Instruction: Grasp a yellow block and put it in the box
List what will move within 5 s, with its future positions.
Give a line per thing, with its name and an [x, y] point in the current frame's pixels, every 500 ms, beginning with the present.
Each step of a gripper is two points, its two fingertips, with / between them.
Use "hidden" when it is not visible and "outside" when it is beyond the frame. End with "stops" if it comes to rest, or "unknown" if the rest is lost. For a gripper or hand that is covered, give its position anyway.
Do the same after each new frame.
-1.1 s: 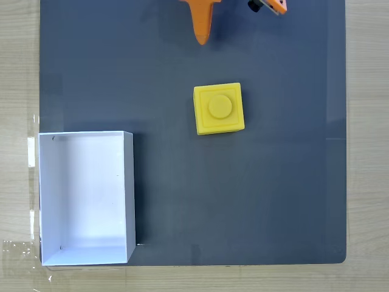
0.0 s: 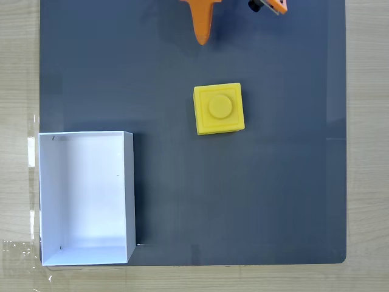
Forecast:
yellow block: [219, 109] [219, 109] [219, 109] [219, 109] [219, 109] [220, 109] [223, 119] [230, 142] [172, 169] [97, 197] [73, 206]
gripper: [202, 44]/[202, 45] [202, 44]/[202, 45] [202, 41]/[203, 43] [207, 37]/[220, 57] [200, 56]/[218, 107] [202, 87]/[218, 131] [207, 92]/[220, 123] [213, 113]/[227, 142] [100, 181]/[96, 222] [59, 201]/[47, 235] [74, 192]/[64, 230]

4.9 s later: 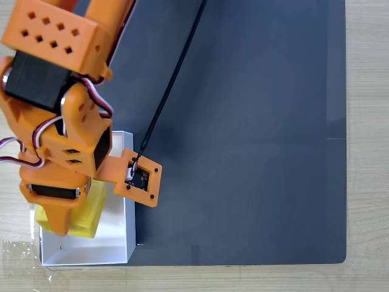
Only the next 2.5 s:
yellow block: [72, 204] [77, 210] stops
gripper: [76, 193]/[68, 225] [74, 191]/[56, 257] [94, 161]/[87, 176] [198, 12]/[198, 13] [196, 27]/[196, 28] [196, 31]/[196, 32]

